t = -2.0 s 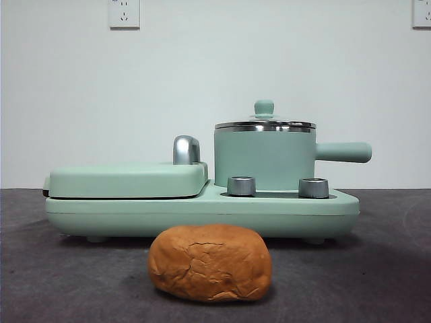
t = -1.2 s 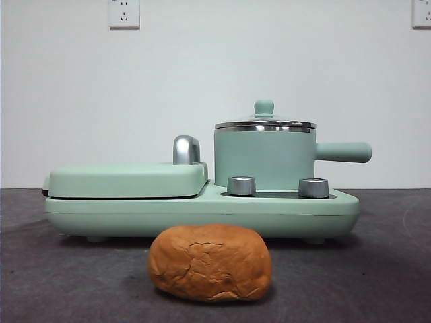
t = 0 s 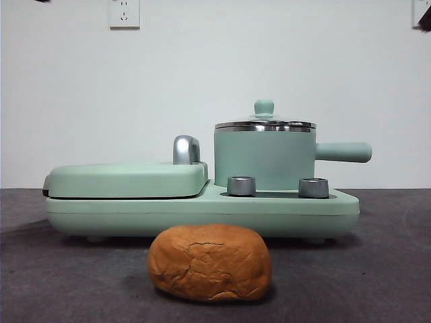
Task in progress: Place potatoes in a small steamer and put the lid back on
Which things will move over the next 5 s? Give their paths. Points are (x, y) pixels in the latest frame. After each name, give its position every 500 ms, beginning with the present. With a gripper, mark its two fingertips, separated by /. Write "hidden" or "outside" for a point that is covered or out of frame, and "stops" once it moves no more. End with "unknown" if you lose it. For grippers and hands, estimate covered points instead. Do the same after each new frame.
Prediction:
left gripper: (46, 1)/(50, 0) (90, 29)/(94, 26) (94, 25)/(103, 23) (123, 34)/(141, 28) (176, 64)/(197, 58) (223, 86)/(245, 80) (247, 96)/(269, 91) (256, 104)/(277, 99) (259, 111)/(276, 108) stops
right gripper: (419, 25)/(423, 30) (389, 48)/(394, 53) (377, 50)/(383, 56) (370, 43)/(387, 48) (369, 41)/(388, 47) (367, 39)/(386, 45) (365, 36)/(384, 42) stops

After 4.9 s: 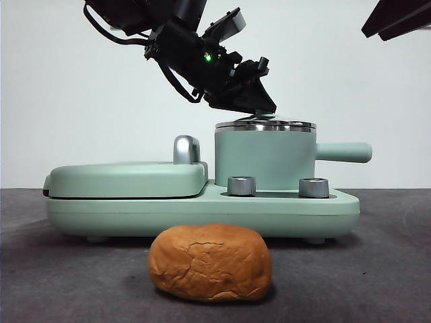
brown potato: (209, 263) (209, 263) (209, 263) (209, 263) (209, 263) (209, 263) (209, 263) (209, 263) (215, 267) (257, 196) (270, 57)
glass lid with green knob: (265, 119) (263, 112) (248, 78) (193, 66) (135, 58) (71, 51) (61, 39) (59, 41) stops
left gripper: (261, 113)/(275, 111) (259, 102)/(273, 101) (245, 67)/(259, 65) (193, 51)/(207, 49) (137, 38)/(152, 37) (76, 29)/(90, 27) (63, 15)/(77, 13) (62, 17)/(75, 15) stops
right gripper: (364, 34)/(383, 40) (365, 36)/(385, 42) (368, 40)/(387, 46) (369, 41)/(388, 48) (370, 42)/(389, 50) (350, 49)/(366, 59) (281, 117)/(296, 126) (231, 207)/(255, 200) (221, 264)/(244, 248) (262, 195)/(288, 180) (265, 48)/(303, 51)

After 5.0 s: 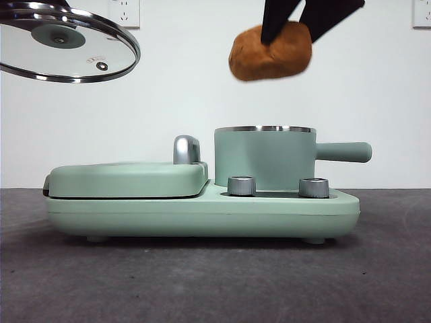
brown potato: (271, 51) (265, 54) (260, 109) hidden hidden hidden hidden hidden hidden hidden hidden
glass lid with green knob: (58, 42) (58, 42) (58, 42) (58, 42) (58, 42) (58, 42) (76, 39) (132, 56) (204, 61) (250, 84) (264, 105)
left gripper: (60, 18)/(73, 16) (60, 18)/(73, 16) (60, 18)/(73, 16) (60, 18)/(73, 16) (60, 18)/(73, 16) (60, 18)/(74, 16) (80, 16)/(93, 14) (136, 36)/(150, 33) (202, 44)/(216, 40) (247, 72)/(261, 69) (260, 95)/(273, 93)
right gripper: (265, 42)/(304, 46) (258, 49)/(288, 52) (253, 108)/(279, 106) (257, 143)/(273, 142) (252, 142)/(275, 141) (285, 27)/(316, 37) (322, 40)/(356, 52) (359, 44)/(394, 56) (401, 30)/(430, 44) (408, 30)/(430, 44) (415, 39)/(430, 53)

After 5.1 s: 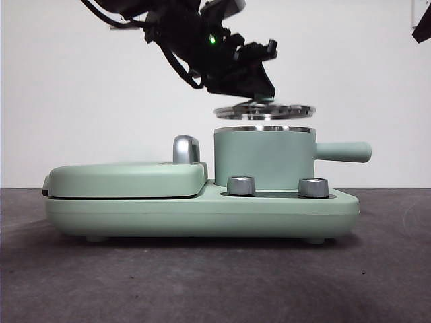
glass lid with green knob: (265, 107) (265, 117) stops
left gripper: (261, 98)/(274, 96) (261, 110)/(275, 108) (261, 112)/(275, 111) (260, 113)/(275, 112) (253, 107)/(277, 106) (223, 82)/(252, 73) (168, 78)/(199, 65) (83, 85)/(118, 69) (26, 87)/(63, 67) (32, 91)/(37, 88) (26, 83)/(30, 79)
right gripper: (416, 40)/(430, 54) (417, 42)/(430, 56) (419, 46)/(430, 59) (420, 46)/(430, 60) (420, 47)/(430, 60) (420, 47)/(430, 61) (420, 57)/(430, 70) (406, 80)/(430, 90) (387, 75)/(422, 81) (399, 73)/(405, 77) (399, 73)/(405, 77)

